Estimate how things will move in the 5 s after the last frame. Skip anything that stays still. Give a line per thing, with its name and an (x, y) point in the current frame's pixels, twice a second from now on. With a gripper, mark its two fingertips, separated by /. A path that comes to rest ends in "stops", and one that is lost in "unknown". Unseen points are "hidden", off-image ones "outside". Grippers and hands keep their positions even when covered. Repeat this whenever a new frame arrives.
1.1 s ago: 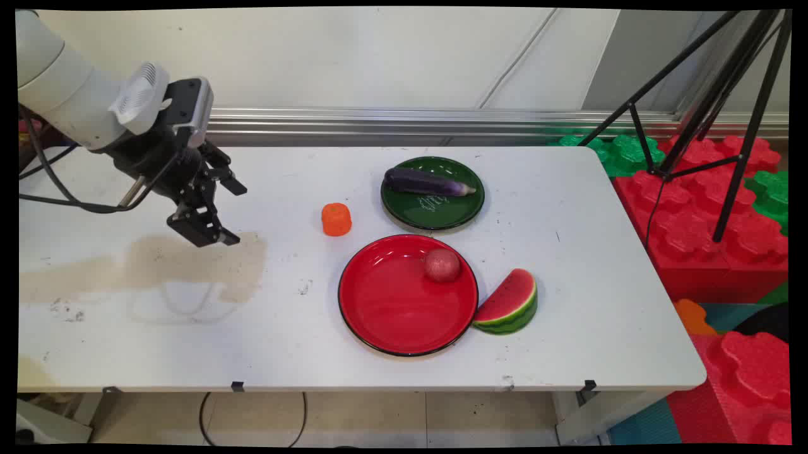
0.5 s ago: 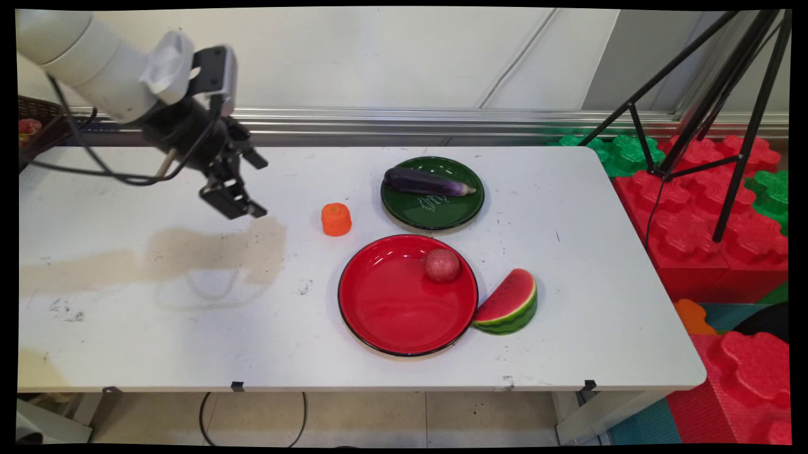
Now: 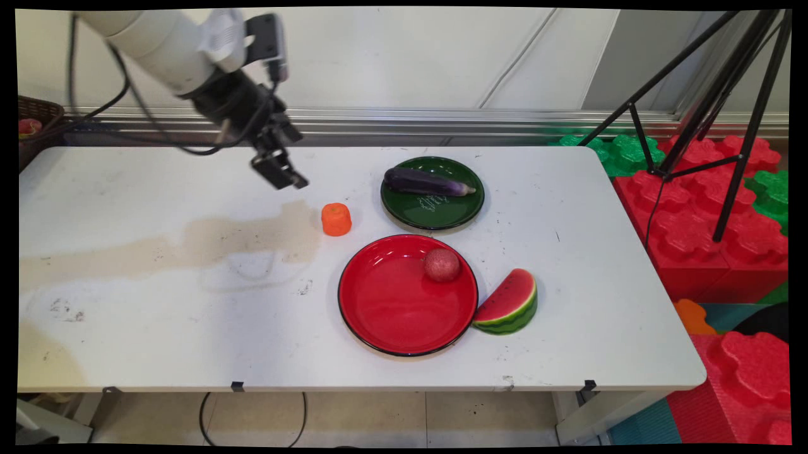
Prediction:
purple eggplant: (427, 183) (427, 183) (427, 183) (427, 183) (427, 183) (427, 183) (428, 183) (428, 178) (428, 151) (417, 137) (401, 172)
black robot gripper: (300, 137)/(306, 184) (343, 123)/(352, 167) (376, 126)/(384, 168) (395, 141)/(401, 179) (408, 157)/(412, 191) (415, 166)/(419, 194) (419, 170)/(422, 192) (422, 169)/(424, 185) (422, 142)/(425, 158) (410, 129)/(415, 147) (394, 165)/(396, 185)

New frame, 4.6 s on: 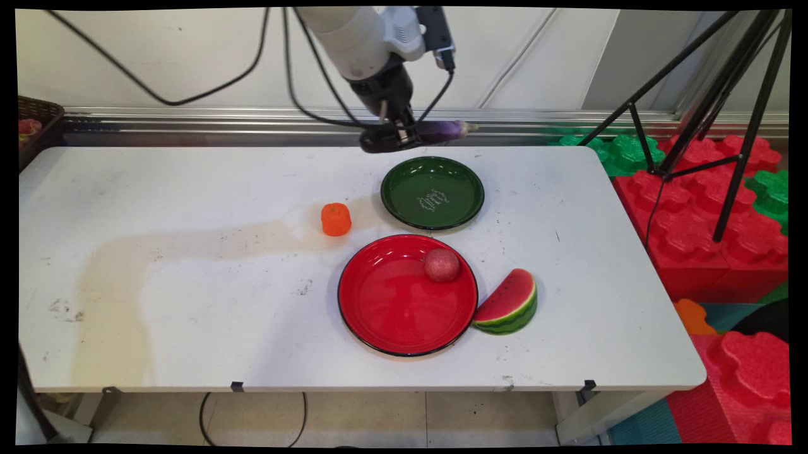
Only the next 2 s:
purple eggplant: (414, 135) (397, 182) (384, 228) (395, 270) (405, 293)
black robot gripper: (407, 127)/(412, 146) (390, 174)/(393, 194) (377, 220)/(377, 242) (387, 263)/(387, 285) (398, 286)/(398, 308)

